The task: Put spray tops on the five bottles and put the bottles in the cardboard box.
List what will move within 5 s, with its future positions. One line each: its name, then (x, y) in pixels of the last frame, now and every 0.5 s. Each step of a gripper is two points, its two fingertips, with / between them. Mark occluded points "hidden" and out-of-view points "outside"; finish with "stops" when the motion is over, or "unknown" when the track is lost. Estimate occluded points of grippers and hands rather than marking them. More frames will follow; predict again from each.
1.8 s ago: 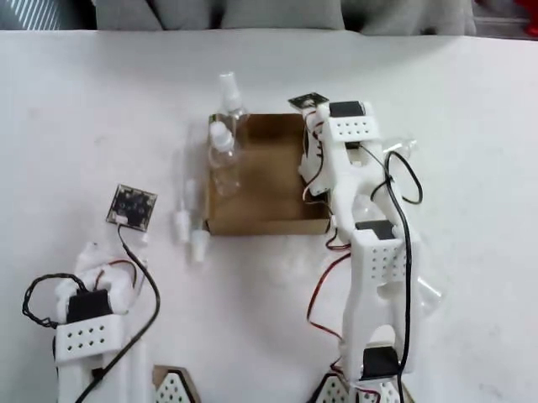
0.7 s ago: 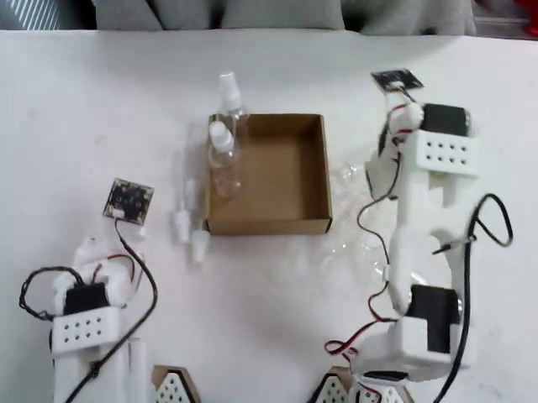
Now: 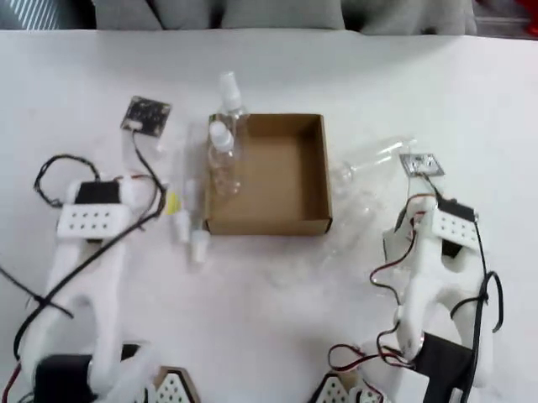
white spray top with tube: (182, 212) (182, 212) (179, 212) hidden hidden hidden (71, 210) stops
white spray top with tube: (191, 180) (191, 180) (189, 178) (118, 180) (87, 178) (84, 174) stops
left gripper: (148, 196)/(174, 202) (166, 179)/(198, 184) (168, 181)/(199, 186) (100, 191)/(128, 189) (100, 211)/(126, 210) (144, 237)/(171, 244) (181, 257)/(208, 269) (184, 248)/(212, 260) (188, 239)/(216, 250) (187, 232)/(213, 243) (159, 234)/(182, 243)

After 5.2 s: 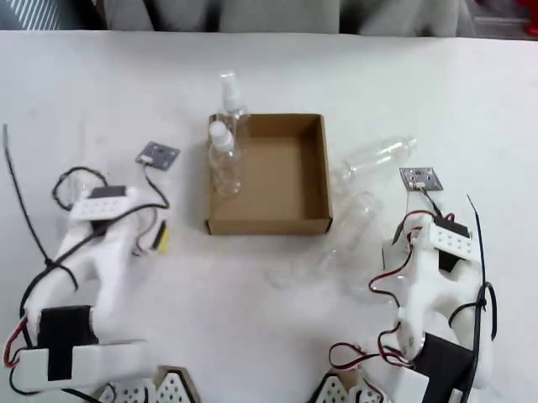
white spray top with tube: hidden (129, 265) (132, 263) (136, 261) (136, 261) (136, 261) hidden hidden (105, 222) stops
left gripper: (140, 236)/(163, 246) (125, 253)/(149, 267) (108, 253)/(130, 269) (112, 262)/(134, 279) (140, 290)/(162, 308) (113, 283)/(136, 287) (97, 263)/(122, 260) (85, 248)/(108, 240) (79, 242)/(101, 229) (82, 243)/(112, 223) (82, 245)/(129, 210)

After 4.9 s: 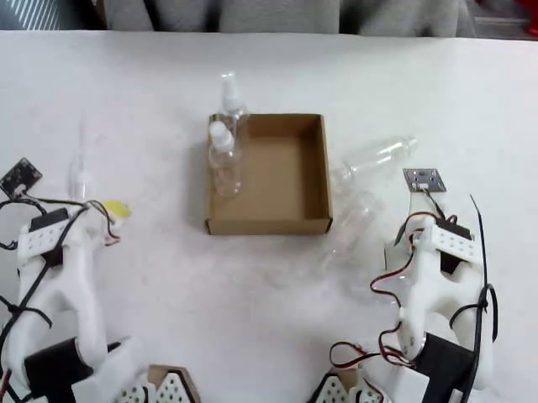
white spray top with tube: (105, 227) (105, 227) (105, 239) (105, 239) (124, 257) (132, 260) (133, 260) (133, 260) (133, 260) (133, 260) (141, 255)
left gripper: (81, 245)/(129, 212) (85, 244)/(128, 202) (89, 250)/(137, 229) (85, 253)/(132, 221) (96, 256)/(128, 210) (99, 255)/(120, 223) (102, 244)/(127, 234) (123, 233)/(155, 233) (145, 227)/(184, 232) (147, 228)/(186, 237) (146, 233)/(178, 244)

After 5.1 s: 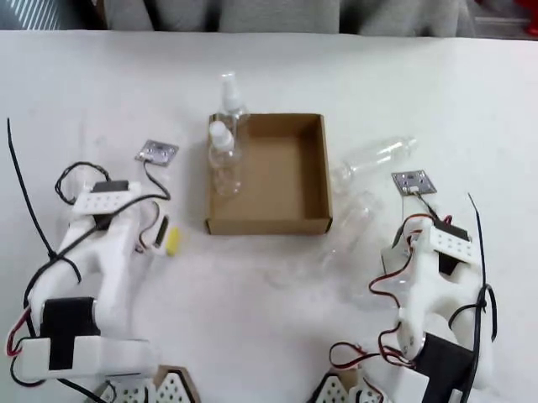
white spray top with tube: (143, 254) (147, 252) (153, 249) stops
right gripper: (400, 290)/(426, 286) (400, 290)/(426, 286) (404, 292)/(428, 284) (414, 297)/(431, 279) (413, 303)/(419, 277) (400, 306)/(398, 279) (399, 301)/(396, 275) (411, 289)/(426, 271) (453, 282)/(476, 276) (476, 280)/(500, 277) (483, 276)/(506, 270)

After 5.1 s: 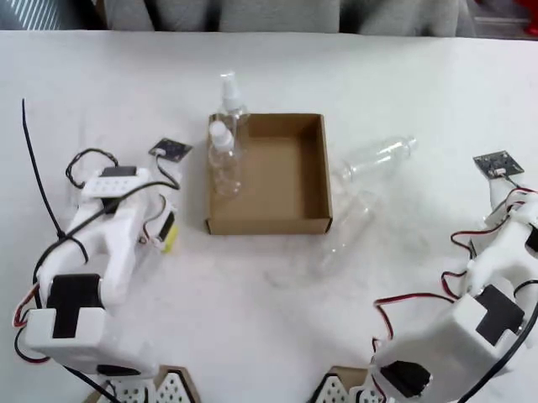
left gripper: (154, 237)/(170, 248) (154, 237)/(170, 248) (154, 237)/(170, 248) (154, 237)/(170, 248) (154, 237)/(170, 248) (154, 237)/(170, 248) (154, 237)/(170, 248) (154, 237)/(170, 248) (154, 237)/(170, 248) (154, 237)/(170, 248) (142, 225)/(159, 234)
right gripper: (484, 275)/(507, 268) (487, 272)/(509, 259) (487, 273)/(508, 259) (492, 266)/(517, 258) (496, 264)/(524, 264) (497, 268)/(526, 268) (499, 269)/(526, 266) (498, 270)/(525, 264) (498, 270)/(523, 264) (496, 259)/(522, 257) (475, 241)/(502, 241)

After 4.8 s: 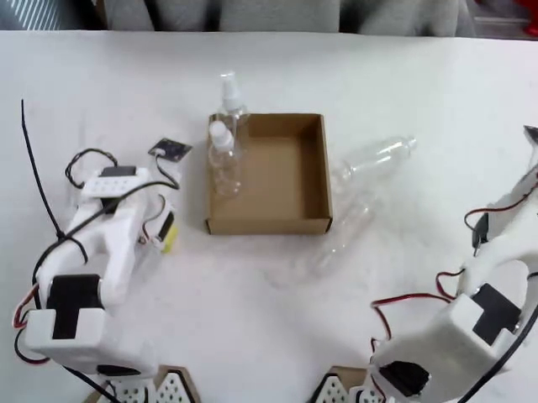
white spray top with tube: (153, 249) hidden hidden hidden hidden (224, 74) (244, 81) (255, 101) (261, 124) (259, 137) (256, 149)
clear plastic bottle: hidden hidden hidden (264, 204) (250, 223) (262, 225) stops
left gripper: (154, 237)/(170, 248) (124, 208)/(143, 213) (95, 121)/(126, 124) (67, 35)/(109, 36) (143, 0)/(180, 0) (207, 26)/(241, 32) (239, 41)/(274, 51) (250, 66)/(284, 78) (256, 95)/(289, 107) (252, 111)/(285, 122) (248, 126)/(280, 137)
right gripper: (492, 247)/(519, 247) (449, 233)/(477, 232) (356, 217)/(387, 203) (264, 202)/(297, 175) (212, 213)/(244, 181) (226, 211)/(258, 183) stops

